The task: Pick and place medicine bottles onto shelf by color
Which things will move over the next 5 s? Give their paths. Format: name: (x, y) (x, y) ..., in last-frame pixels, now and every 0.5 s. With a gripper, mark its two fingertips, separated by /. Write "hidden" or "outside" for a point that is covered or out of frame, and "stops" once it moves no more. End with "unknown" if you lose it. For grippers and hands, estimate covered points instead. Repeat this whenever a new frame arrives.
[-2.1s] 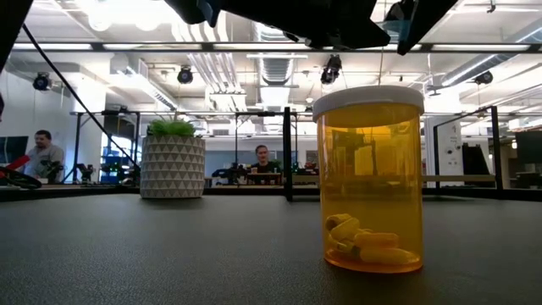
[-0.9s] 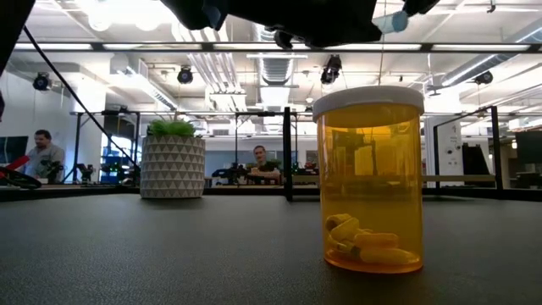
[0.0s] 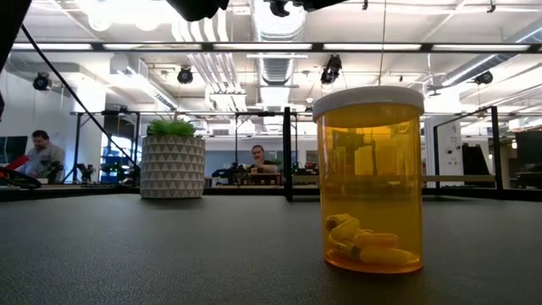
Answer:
light blue bottle: hidden hidden hidden hidden hidden hidden (361, 31) (356, 67) (349, 111) (345, 143) (343, 154)
right gripper: outside outside outside outside outside outside (373, 26)/(366, 18) (365, 63)/(357, 57) (356, 108)/(347, 106) (350, 140)/(339, 140) (348, 149)/(338, 149)

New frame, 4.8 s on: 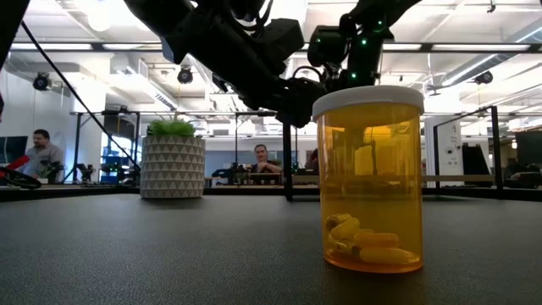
left gripper: (344, 117)/(329, 120) (343, 119)/(329, 122) (343, 119)/(329, 122) (343, 119)/(329, 122) (343, 119)/(329, 122) (344, 117)/(329, 121) (361, 110)/(341, 121) (377, 66)/(351, 92) (389, 28)/(365, 50) (398, 0)/(376, 16) (398, 0)/(376, 13)
right gripper: (348, 147)/(338, 147) (347, 152)/(337, 152) (347, 152)/(337, 152) (350, 152)/(335, 152) (356, 147)/(333, 147) (368, 124)/(347, 124) (381, 90)/(371, 82) (425, 76)/(419, 62) outside outside outside

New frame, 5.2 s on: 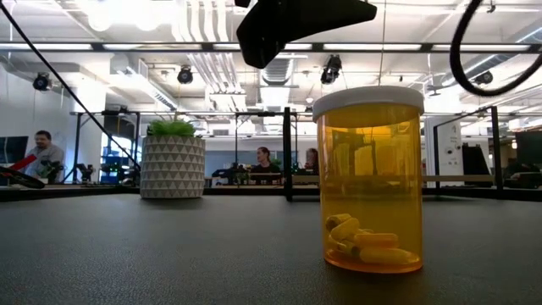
white medicine bottle: hidden hidden (525, 12) (488, 19) (451, 26) (417, 34) (392, 44) (378, 50) hidden hidden hidden
left gripper: (398, 0)/(376, 12) (400, 0)/(378, 14) (407, 25)/(381, 29) (415, 20)/(386, 29) (422, 15)/(391, 30) (424, 15)/(392, 32) (400, 31)/(378, 41) (385, 41)/(369, 46) outside outside outside
right gripper: outside outside (523, 0)/(488, 8) (496, 18)/(463, 26) (469, 35)/(439, 44) (446, 47)/(419, 54) (443, 33)/(420, 36) (441, 25)/(421, 25) outside outside outside

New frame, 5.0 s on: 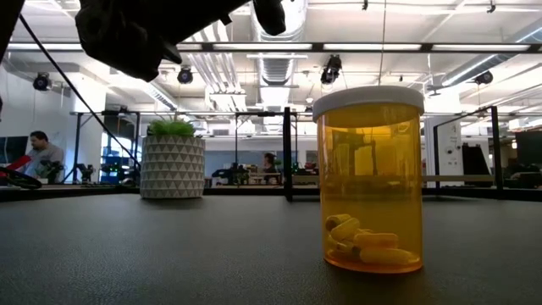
white medicine bottle: hidden hidden hidden hidden hidden (375, 137) (370, 153) (369, 158) stops
left gripper: outside outside outside (351, 0)/(336, 29) (347, 32)/(330, 59) (344, 65)/(325, 88) (344, 77)/(324, 97) (344, 82)/(324, 100) (343, 82)/(324, 100) (342, 82)/(323, 100) (346, 80)/(322, 103)
right gripper: outside outside outside outside outside (378, 134)/(367, 134) (373, 149)/(363, 150) (374, 154)/(363, 155) (379, 153)/(362, 155) (374, 141)/(356, 141) (381, 96)/(368, 94)

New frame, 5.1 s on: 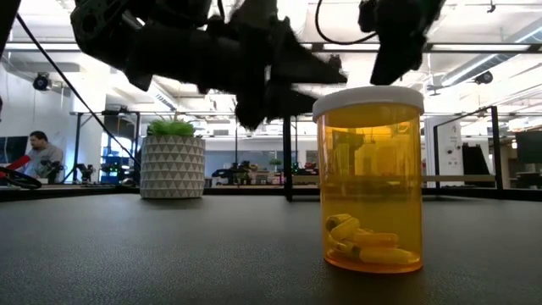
translucent pink bottle: hidden hidden hidden hidden hidden hidden (259, 5) (271, 9) (265, 15) (253, 12) hidden
left gripper: (347, 80)/(322, 103) outside outside outside outside outside outside outside (273, 4)/(259, 4) (252, 0)/(246, 7) outside
right gripper: (384, 86)/(371, 83) (400, 90)/(393, 85) (406, 91)/(401, 86) (407, 92)/(402, 86) (405, 92)/(400, 86) (400, 91)/(395, 86) (396, 89)/(391, 85) (388, 95)/(382, 91) (377, 101)/(371, 97) (362, 92)/(357, 88) outside

